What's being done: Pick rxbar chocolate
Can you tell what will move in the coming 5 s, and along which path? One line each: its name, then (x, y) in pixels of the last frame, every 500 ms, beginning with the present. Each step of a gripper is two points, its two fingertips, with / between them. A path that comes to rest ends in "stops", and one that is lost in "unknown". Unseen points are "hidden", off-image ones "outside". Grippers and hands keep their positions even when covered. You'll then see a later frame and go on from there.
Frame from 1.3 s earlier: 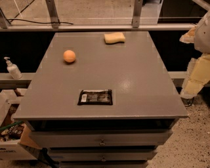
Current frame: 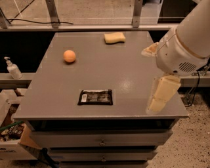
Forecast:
black rxbar chocolate bar: (95, 97) (95, 97) (95, 97) (95, 97) (95, 97) (95, 97) (95, 97) (96, 97) (97, 97) (97, 90) (96, 80)
robot gripper: (142, 53)/(151, 113) (118, 60)/(129, 117) (104, 66)/(115, 120) (96, 70)/(106, 120) (91, 72)/(102, 119) (90, 77)/(100, 117) (90, 88)/(96, 112) (91, 91)/(95, 105) (92, 92)/(94, 103) (91, 85)/(94, 97) (91, 75)/(94, 86)

